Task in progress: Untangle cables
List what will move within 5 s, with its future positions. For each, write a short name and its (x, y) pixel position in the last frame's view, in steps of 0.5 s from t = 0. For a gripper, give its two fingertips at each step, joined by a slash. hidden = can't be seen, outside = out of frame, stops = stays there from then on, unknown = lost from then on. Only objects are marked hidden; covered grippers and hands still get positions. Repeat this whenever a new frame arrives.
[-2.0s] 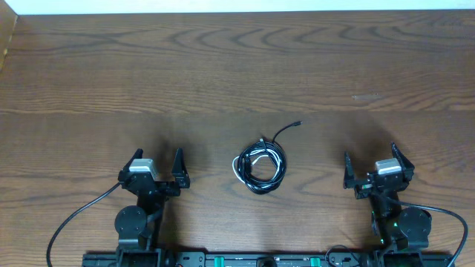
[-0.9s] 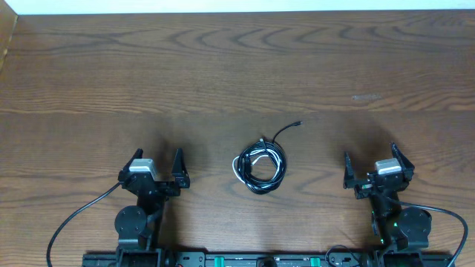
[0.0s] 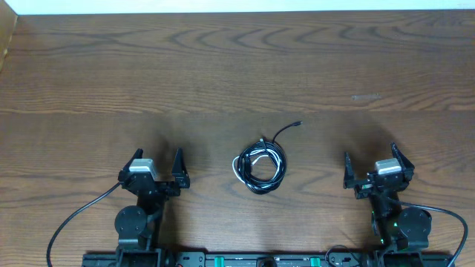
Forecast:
black cable: (263, 163) (263, 163) (263, 163) (263, 163) (263, 163) (263, 163) (263, 163) (266, 163) (270, 161) (274, 148) (280, 99)
white cable: (257, 165) (257, 165) (257, 165) (257, 165) (257, 165) (257, 165) (257, 165) (261, 165) (267, 163) (273, 152) (276, 112)
robot's left gripper: (142, 150)/(180, 150) (142, 150)/(179, 150) (150, 141)/(186, 144) (173, 117)/(205, 123) (212, 157)/(239, 157) (226, 171)/(249, 174) (226, 165)/(248, 165) (240, 169)/(261, 169) (250, 169)/(252, 169) (268, 132)/(273, 133) (269, 81)/(272, 82)
robot's right gripper: (346, 153)/(388, 144) (344, 154)/(385, 145) (343, 150)/(382, 139) (334, 125)/(369, 119) (314, 133)/(344, 136) (313, 144)/(344, 145) (300, 147)/(333, 144) (301, 146)/(334, 144) (301, 146)/(334, 144) (305, 141)/(328, 139) (313, 139)/(320, 138)

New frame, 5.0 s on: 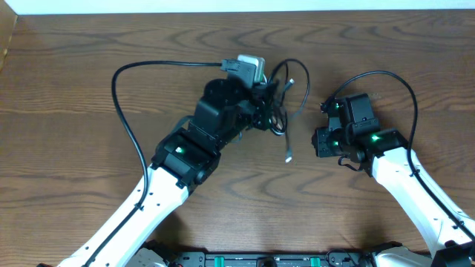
black cable: (281, 99) (270, 90) (269, 92) (305, 106) (305, 106) (289, 116) (274, 131) (259, 147) (259, 149) (259, 149) (254, 134)
white cable: (277, 113) (266, 105) (263, 117) (305, 131) (314, 121) (300, 126) (284, 139) (268, 153) (266, 157) (265, 159) (258, 148)
robot's left gripper: (269, 82)/(272, 83) (256, 74)/(259, 74) (256, 74)/(259, 74) (247, 82)/(250, 82) (196, 96)/(198, 95) (176, 108)/(182, 103) (212, 105)/(239, 99) (200, 131)/(231, 130) (242, 140)/(266, 152) (238, 124)/(265, 133) (233, 125)/(261, 133)
robot's right gripper: (313, 139)/(320, 139) (267, 114)/(288, 103) (256, 134)/(266, 127) (319, 126)/(319, 126) (343, 114)/(343, 114) (266, 109)/(266, 109) (275, 115)/(288, 111) (294, 130)/(326, 129) (272, 171)/(294, 150) (258, 149)/(281, 136) (263, 129)/(263, 129)

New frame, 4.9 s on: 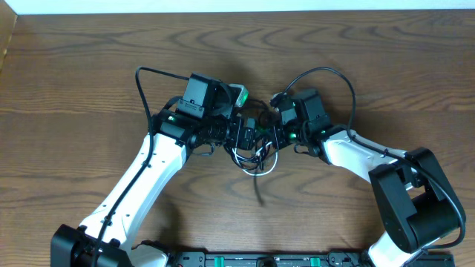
black cable: (252, 139) (263, 105) (290, 113) (279, 136) (278, 151) (278, 154) (278, 154) (278, 154) (277, 153) (267, 137) (252, 110)
white cable: (257, 154) (269, 113) (298, 115) (283, 133) (279, 148) (278, 151) (278, 152) (276, 154) (271, 153) (264, 138) (256, 113)
robot's left gripper: (235, 126)/(263, 133) (222, 120)/(253, 128) (253, 125)/(276, 143) (254, 106)/(277, 134) (235, 105)/(265, 125) (231, 106)/(263, 125) (227, 107)/(259, 125) (227, 107)/(259, 125) (227, 107)/(259, 125) (219, 104)/(253, 121) (215, 106)/(250, 121)
robot's right gripper: (263, 130)/(264, 130) (276, 54)/(276, 54) (295, 62)/(296, 61) (252, 115)/(278, 93) (293, 115)/(331, 110) (274, 139)/(310, 131) (269, 132)/(291, 125) (257, 144)/(278, 136) (263, 141)/(273, 138) (268, 144)/(273, 143) (255, 85)/(255, 85)

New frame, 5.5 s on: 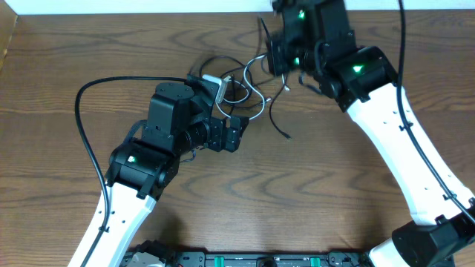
black cable: (237, 83) (236, 85) (236, 85) (236, 85) (238, 88) (239, 90) (241, 92) (244, 93) (246, 96) (248, 99) (251, 102)
white cable: (248, 88) (249, 90) (250, 90) (251, 88) (251, 90) (252, 92) (253, 93) (253, 93) (255, 96) (256, 100) (259, 106)
robot's right gripper: (270, 47)/(270, 47) (298, 122)/(336, 118) (244, 113)/(271, 99) (270, 112)/(305, 115) (304, 78)/(339, 89) (281, 21)/(310, 29) (242, 71)/(264, 75) (238, 104)/(263, 104) (248, 108)/(264, 108) (260, 107)/(260, 107) (268, 121)/(268, 121)

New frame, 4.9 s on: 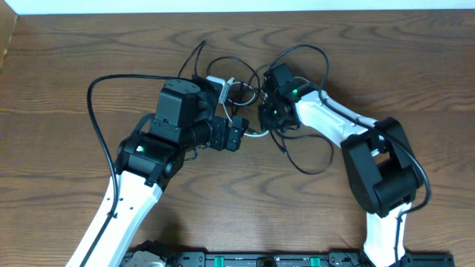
black cable: (249, 102) (258, 102) (262, 106) stops
white cable: (257, 104) (267, 116) (269, 120) stops
robot's right gripper: (267, 123)/(267, 123) (285, 81)/(285, 81) (283, 118)/(319, 108) (279, 108)/(305, 103) (274, 83)/(287, 87) (281, 108)/(294, 112) (283, 121)/(298, 124) (274, 125)/(287, 128) (277, 123)/(288, 124) (277, 123)/(287, 124) (279, 127)/(289, 129)

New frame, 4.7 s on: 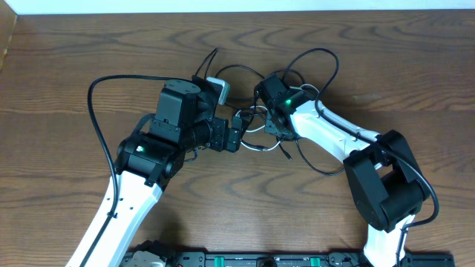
white cable: (269, 121) (267, 120) (265, 119) (274, 78) (289, 79) (292, 146) (294, 186) stops
robot's left gripper: (212, 111)/(247, 123) (212, 111)/(247, 123) (212, 111)/(247, 124) (212, 111)/(247, 124) (211, 112)/(246, 125) (211, 113)/(246, 126) (211, 114)/(246, 126) (208, 126)/(243, 138) (224, 139)/(254, 155) (221, 139)/(251, 157) (141, 125)/(176, 115)
robot's right gripper: (279, 126)/(288, 127) (280, 127)/(287, 129) (278, 124)/(278, 124) (280, 39)/(280, 39) outside outside (371, 13)/(424, 19) (283, 114)/(321, 100) (292, 184)/(324, 162) (273, 215)/(296, 188) (275, 215)/(296, 186)

